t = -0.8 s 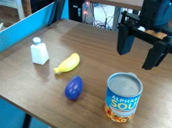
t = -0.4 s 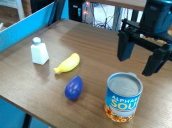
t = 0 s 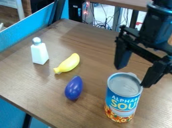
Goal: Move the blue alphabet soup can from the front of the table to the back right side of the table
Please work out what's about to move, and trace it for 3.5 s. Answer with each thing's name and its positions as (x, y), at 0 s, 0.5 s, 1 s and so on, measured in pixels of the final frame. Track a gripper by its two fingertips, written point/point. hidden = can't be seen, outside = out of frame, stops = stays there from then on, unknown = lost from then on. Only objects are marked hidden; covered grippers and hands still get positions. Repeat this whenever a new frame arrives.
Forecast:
blue alphabet soup can: (123, 97) (123, 97) (123, 97) (133, 90) (146, 72) (146, 64) (146, 62) (146, 62)
black robot gripper: (119, 68)/(144, 86) (98, 96)/(123, 116) (94, 108)/(116, 127) (108, 90)/(128, 109) (124, 74)/(144, 87) (124, 64)/(144, 76) (113, 53)/(134, 65) (89, 48)/(109, 61)

